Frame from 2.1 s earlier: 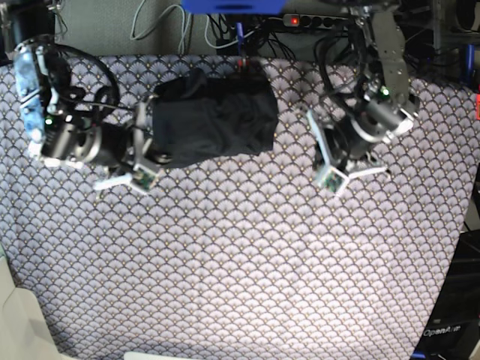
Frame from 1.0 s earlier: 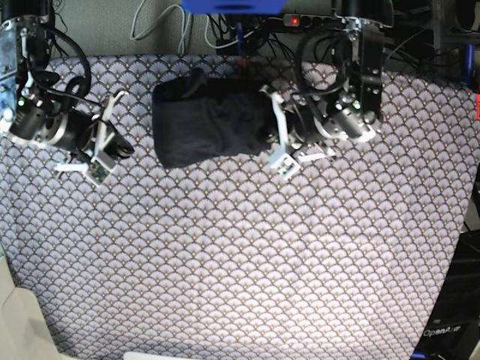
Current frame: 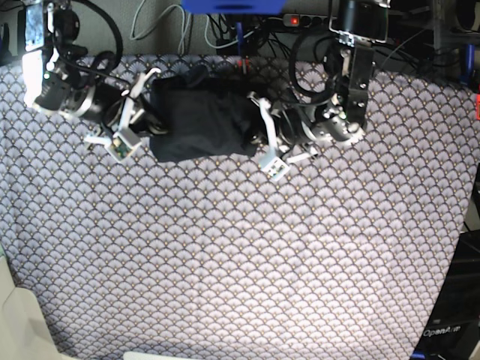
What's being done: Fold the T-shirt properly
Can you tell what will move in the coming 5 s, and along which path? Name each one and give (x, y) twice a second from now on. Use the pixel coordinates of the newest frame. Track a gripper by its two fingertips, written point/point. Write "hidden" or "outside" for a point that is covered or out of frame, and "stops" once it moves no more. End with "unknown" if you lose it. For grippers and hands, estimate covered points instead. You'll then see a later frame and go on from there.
robot's left gripper: (245, 129)/(245, 129) (293, 135)/(293, 135) (256, 173)/(256, 172) (238, 136)/(238, 136) (229, 117)/(229, 116) (232, 117)/(231, 117) (231, 117)/(231, 117) (232, 117)/(232, 117) (233, 117)/(233, 117) (238, 124)/(238, 124) (234, 148)/(234, 148)
robot's right gripper: (166, 129)/(164, 131) (160, 126)/(158, 128) (160, 128)/(158, 130) (160, 128)/(158, 130) (157, 132)/(155, 134) (162, 133)/(160, 135) (176, 131)/(174, 133) (166, 122)/(164, 124) (173, 113)/(171, 115) (168, 122)/(166, 124) (117, 140)/(115, 141)

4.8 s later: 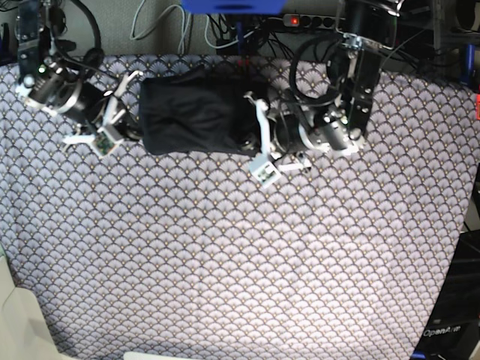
black T-shirt: (203, 114) (203, 115) (202, 115) (200, 116) (194, 126) (188, 135) stops
robot's left gripper: (238, 139)/(238, 139) (262, 115)/(262, 115) (248, 76)/(248, 76) (248, 79)/(248, 79) (235, 113)/(235, 113) (231, 141)/(231, 141) (251, 164)/(251, 164) (248, 137)/(248, 137) (218, 161)/(218, 161) (247, 178)/(247, 178) (335, 117)/(335, 117)
robot's right gripper: (142, 134)/(140, 136) (98, 128)/(96, 129) (103, 124)/(101, 126) (103, 124)/(100, 125) (102, 123)/(100, 125) (105, 123)/(103, 125) (111, 152)/(109, 153) (129, 147)/(127, 148) (158, 110)/(156, 111) (120, 117)/(117, 118) (58, 79)/(57, 79)

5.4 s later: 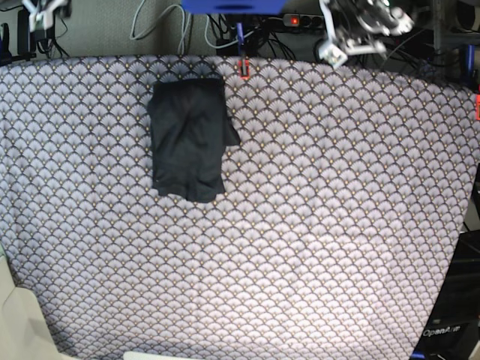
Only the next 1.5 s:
robot's left gripper: (319, 31)/(319, 31) outside (335, 15)/(334, 15) (334, 14)/(334, 14)
robot's right gripper: (69, 14)/(68, 15) outside outside outside

